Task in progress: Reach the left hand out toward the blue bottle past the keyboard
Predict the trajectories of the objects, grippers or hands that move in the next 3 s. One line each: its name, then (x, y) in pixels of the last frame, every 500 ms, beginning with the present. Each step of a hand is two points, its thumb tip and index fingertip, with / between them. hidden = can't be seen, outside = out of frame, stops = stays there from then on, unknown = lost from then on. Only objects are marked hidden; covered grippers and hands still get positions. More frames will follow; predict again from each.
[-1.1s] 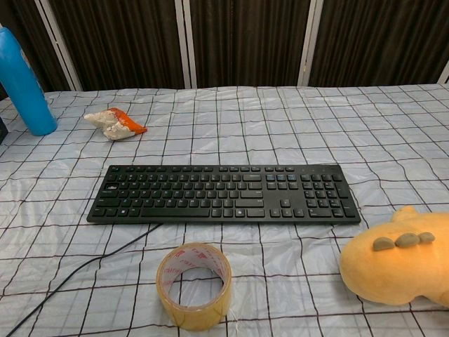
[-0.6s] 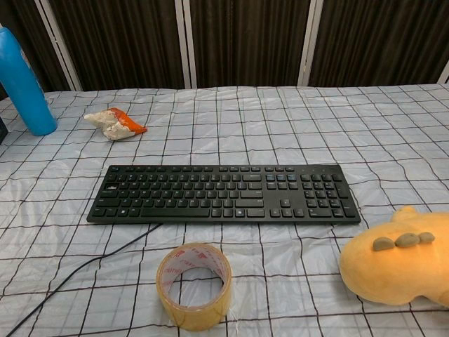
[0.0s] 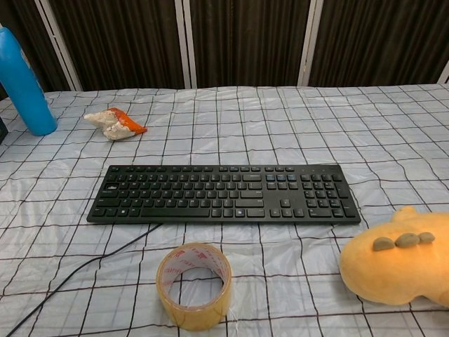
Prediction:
left robot hand: outside outside (3, 227)/(60, 199) (51, 230)/(95, 205) (58, 239)/(103, 211) (62, 240)/(105, 213) (62, 169)/(101, 138)

